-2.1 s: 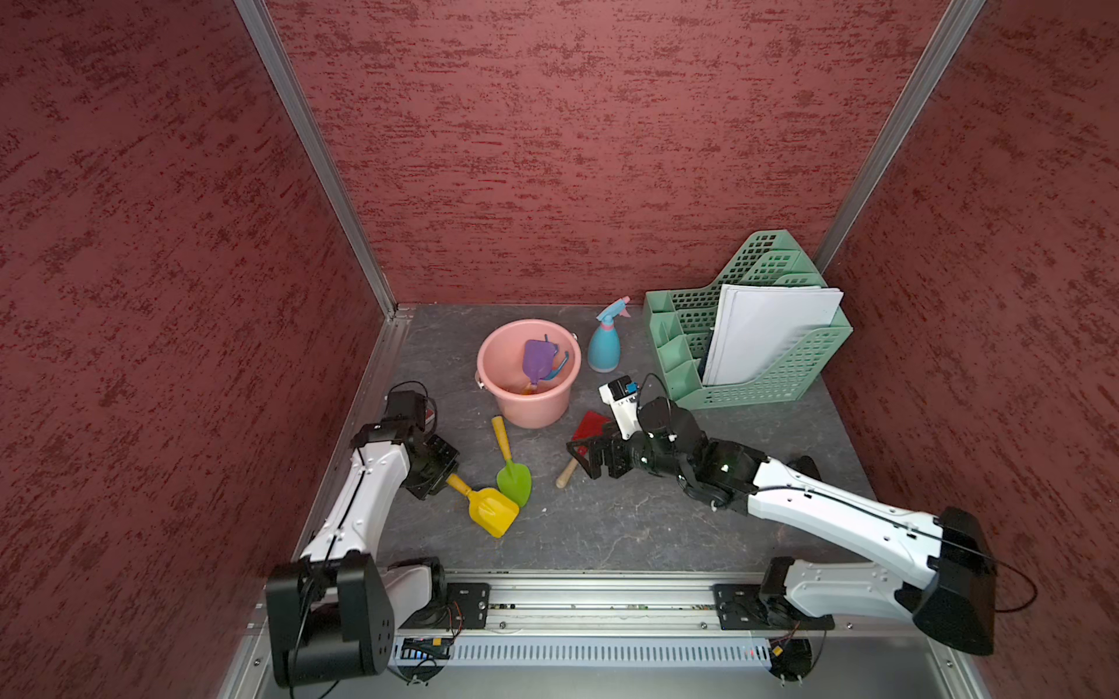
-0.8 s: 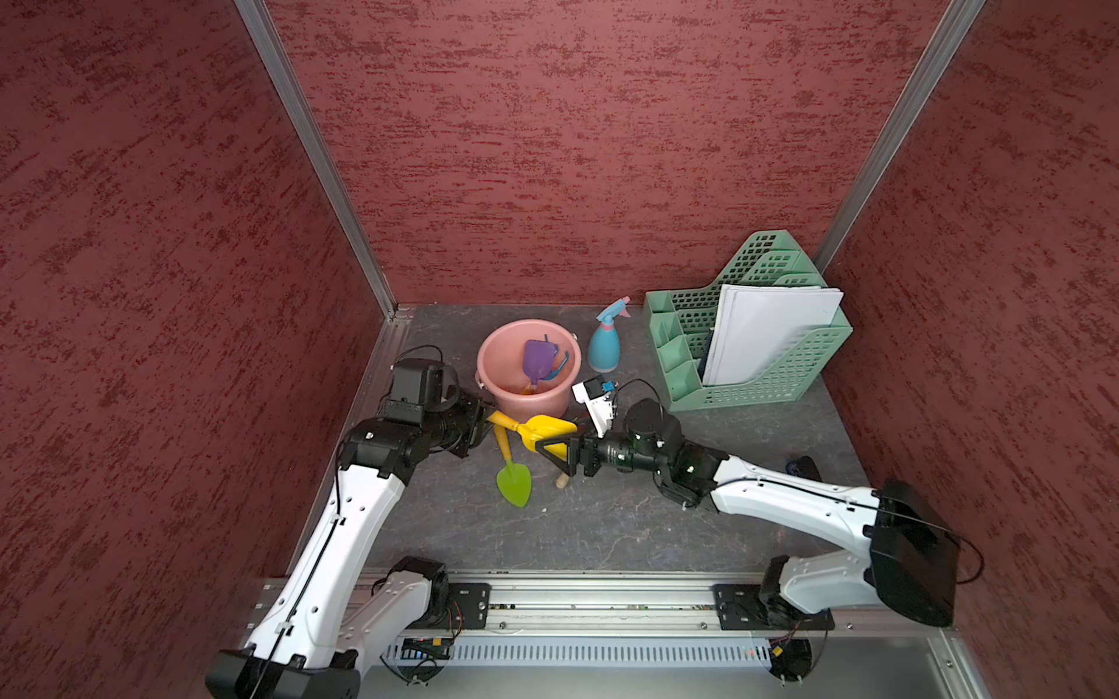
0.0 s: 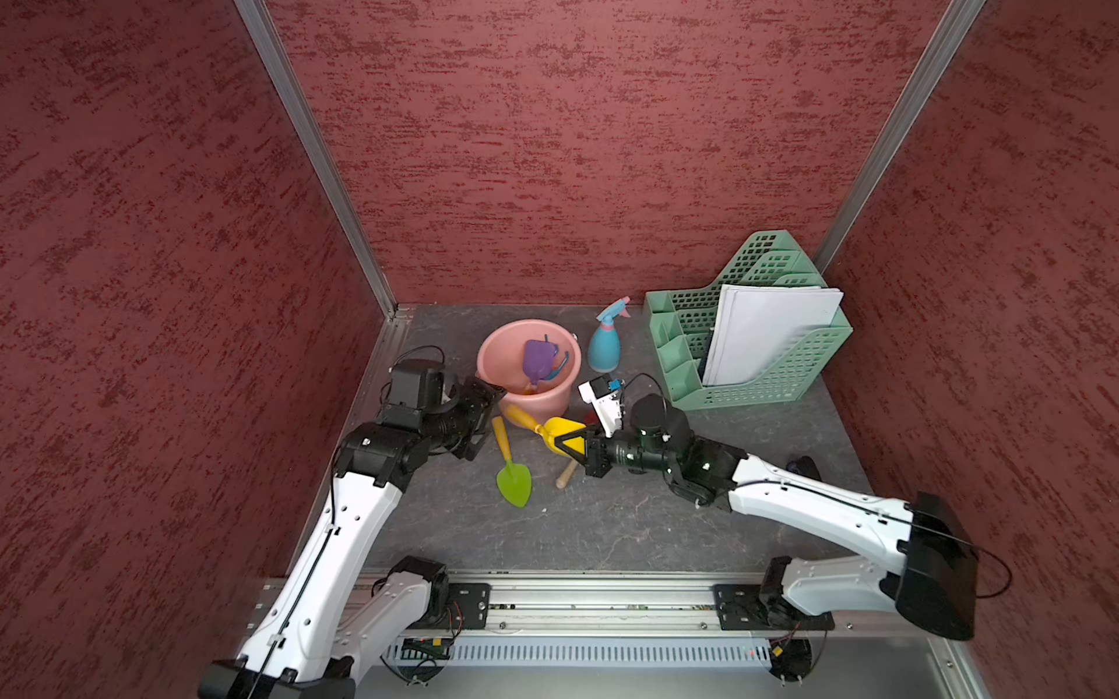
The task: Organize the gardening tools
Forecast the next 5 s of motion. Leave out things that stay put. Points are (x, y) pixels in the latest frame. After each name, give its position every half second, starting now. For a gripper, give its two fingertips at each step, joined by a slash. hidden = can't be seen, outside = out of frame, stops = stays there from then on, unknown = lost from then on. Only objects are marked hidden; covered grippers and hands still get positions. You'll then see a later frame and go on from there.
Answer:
yellow plastic scoop: (551, 432) (582, 419) (591, 435) (591, 441) (592, 432) (557, 400) (539, 340) (530, 314) (528, 340) (532, 362) (532, 362)
robot's left gripper: (490, 429)/(505, 391) (493, 403)/(528, 405) (524, 416)/(552, 458) (553, 437)/(565, 470) (569, 446)/(574, 460) (537, 426)/(545, 436) (536, 346)/(545, 351) (529, 332)/(537, 335) (517, 336)/(542, 344) (506, 322)/(546, 338) (482, 384)/(526, 401)
robot's right gripper: (555, 442)/(557, 441) (585, 425)/(587, 424) (594, 436)/(596, 436) (593, 443)/(594, 444) (589, 440)/(596, 444) (610, 430)/(630, 429) (603, 431)/(629, 432) (595, 425)/(622, 426) (581, 434)/(614, 443) (562, 447)/(599, 460) (567, 461)/(593, 473)

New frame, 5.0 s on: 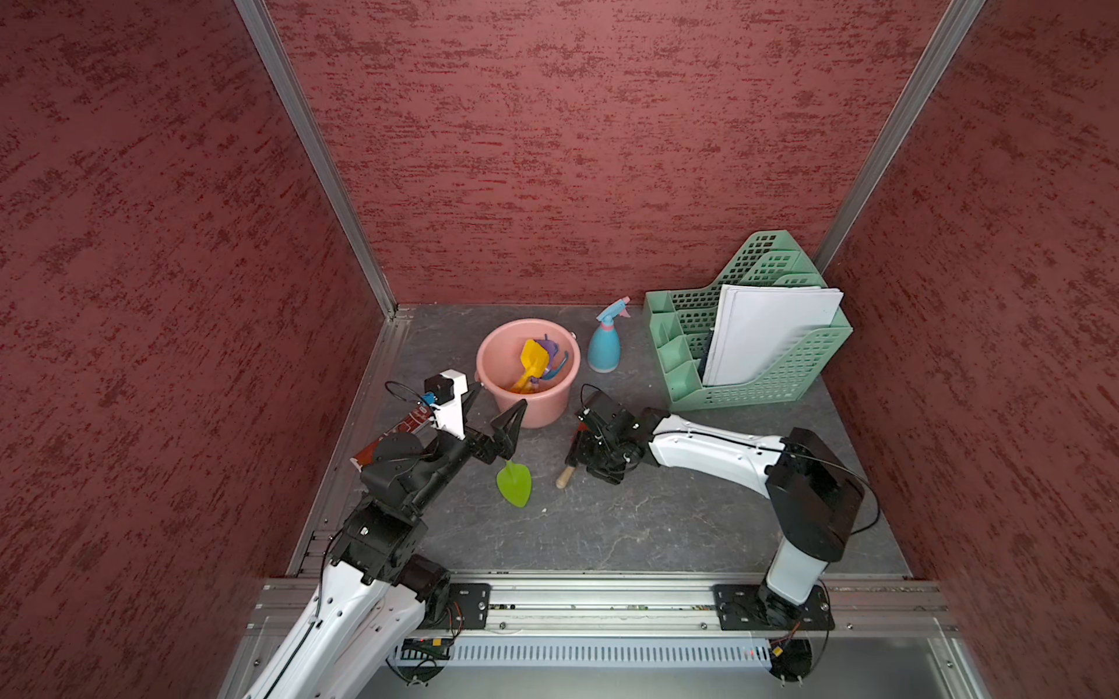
red shovel with wooden handle: (582, 446) (581, 447) (585, 450) (591, 440) (579, 397) (546, 360) (543, 322) (541, 328) (535, 350) (524, 371) (528, 384)
robot's left gripper: (482, 384)/(526, 401) (481, 413)/(523, 427) (480, 415)/(523, 429) (488, 419)/(529, 431) (498, 421)/(537, 433) (497, 428)/(534, 439) (497, 435)/(534, 443) (495, 443)/(532, 447) (486, 446)/(525, 445) stops
robot's right gripper: (567, 461)/(593, 473) (564, 463)/(584, 473) (569, 466)/(576, 469) (585, 463)/(593, 465) (581, 439)/(589, 437) (536, 393)/(544, 389) (541, 342)/(549, 340) (535, 348)/(543, 345) (521, 350)/(556, 341) (554, 333)/(596, 325) (587, 370)/(628, 361)

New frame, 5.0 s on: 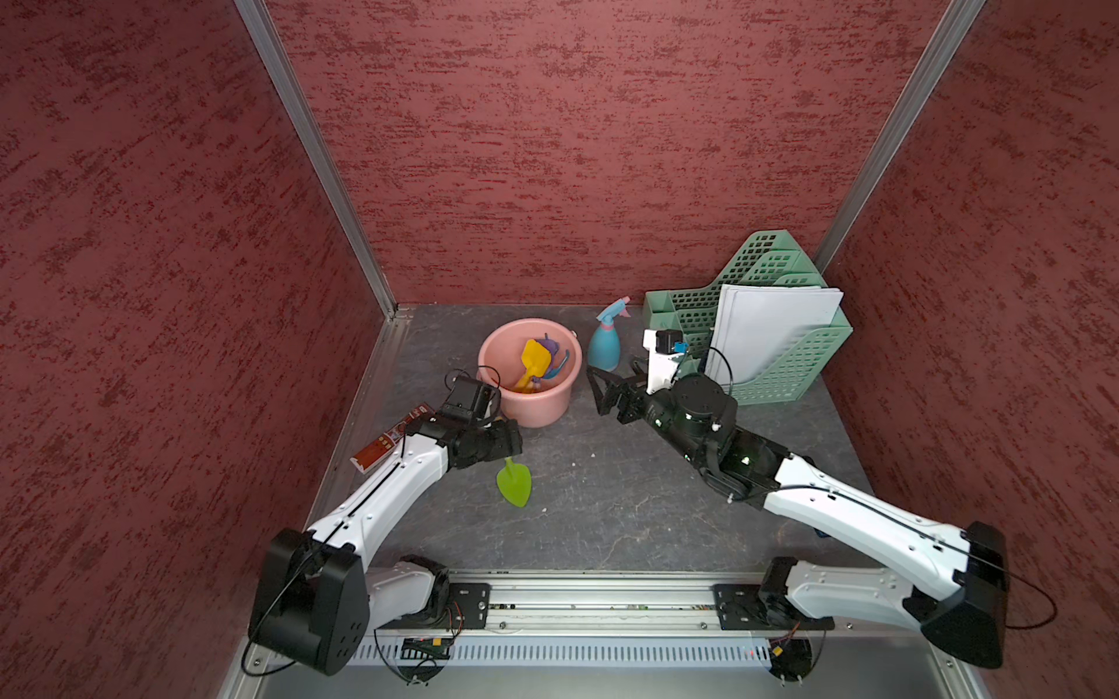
green trowel with yellow handle: (510, 468) (510, 468) (509, 472) (505, 481) (501, 470) (514, 437) (517, 420) (519, 416) (528, 426) (567, 417) (581, 453)
robot's left gripper: (483, 451)/(520, 442) (486, 450)/(518, 443) (493, 443)/(513, 439) (499, 443)/(508, 441) (484, 438)/(494, 434) (488, 405)/(495, 397) (485, 399)/(490, 389) (480, 401)/(484, 391) (470, 415)/(500, 380) (487, 397)/(532, 409) (524, 424)/(550, 475)
robot's right gripper: (587, 370)/(628, 361) (597, 372)/(638, 363) (597, 373)/(639, 365) (599, 375)/(640, 367) (584, 401)/(622, 390) (535, 473)/(565, 450) (520, 458)/(544, 440) (539, 437)/(539, 436) (551, 442)/(552, 441) (599, 421)/(601, 419) (617, 451)/(619, 448)

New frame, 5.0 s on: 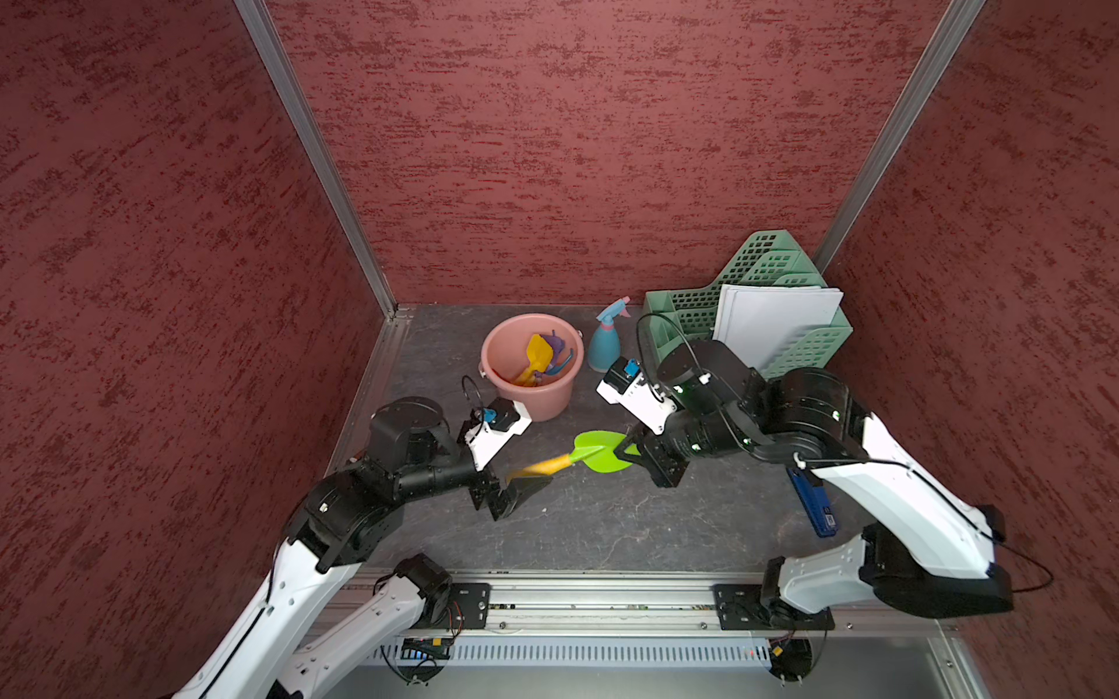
green trowel with yellow handle: (582, 456) (580, 460) (578, 458) (569, 421) (545, 333) (537, 309) (532, 332) (528, 356) stops
robot's left gripper: (526, 426)/(551, 478) (559, 461)/(565, 492) (565, 473)/(568, 486) (553, 437)/(559, 448) (538, 341)/(547, 346) (533, 327)/(541, 331) (520, 319)/(553, 335) (510, 316)/(549, 335) (476, 376)/(521, 388) (440, 400)/(485, 399) (437, 399)/(478, 397)
robot's right gripper: (618, 452)/(619, 450) (616, 461)/(617, 458) (610, 463)/(617, 450) (636, 463)/(669, 421) (616, 464)/(652, 431) (611, 454)/(647, 423) (610, 451)/(647, 421) (615, 436)/(653, 411) (655, 398)/(699, 388) (690, 397)/(734, 393) (708, 380)/(753, 380)

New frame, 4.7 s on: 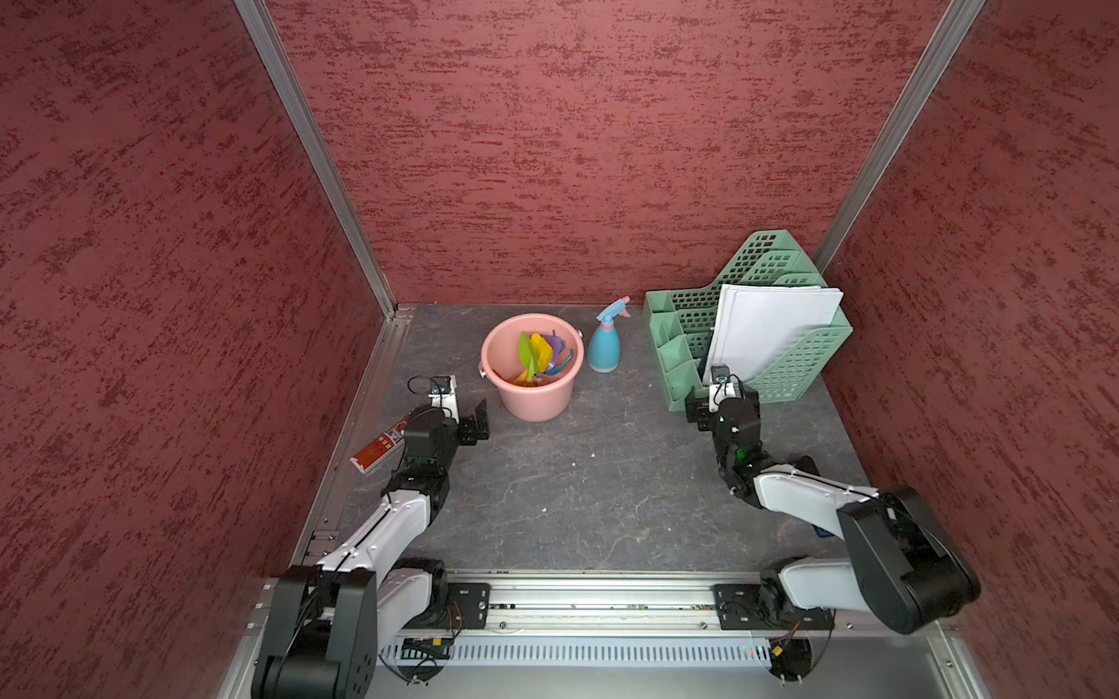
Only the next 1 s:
robot's right gripper: (695, 388)/(740, 385) (711, 403)/(754, 403) (711, 399)/(755, 400)

